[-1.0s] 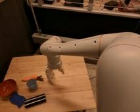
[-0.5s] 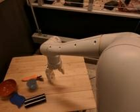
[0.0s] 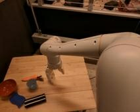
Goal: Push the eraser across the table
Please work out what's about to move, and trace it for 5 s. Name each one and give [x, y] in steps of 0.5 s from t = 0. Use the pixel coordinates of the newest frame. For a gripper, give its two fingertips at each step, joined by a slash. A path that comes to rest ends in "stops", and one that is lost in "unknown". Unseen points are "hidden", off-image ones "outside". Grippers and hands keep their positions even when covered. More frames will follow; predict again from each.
robot's right gripper: [50, 73]/[63, 72] [50, 73]/[63, 72] [50, 73]/[63, 72] [50, 73]/[63, 72] [47, 77]/[61, 75] [46, 88]/[59, 83] [43, 91]/[50, 86] [41, 89]/[41, 88] [37, 91]/[38, 90] [35, 94]/[36, 93] [33, 94]/[34, 93]

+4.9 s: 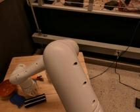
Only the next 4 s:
black eraser with white stripes: [35, 101] [35, 102] [36, 103] [37, 105] [38, 106] hidden hidden hidden hidden
robot's right gripper: [33, 94]/[34, 94] [33, 94]/[34, 93] [37, 100]/[38, 99] [41, 95]/[42, 95] [39, 92]/[40, 92] [40, 99]/[41, 98] outside/[38, 111] [27, 110]/[28, 108] [26, 106]/[29, 102]

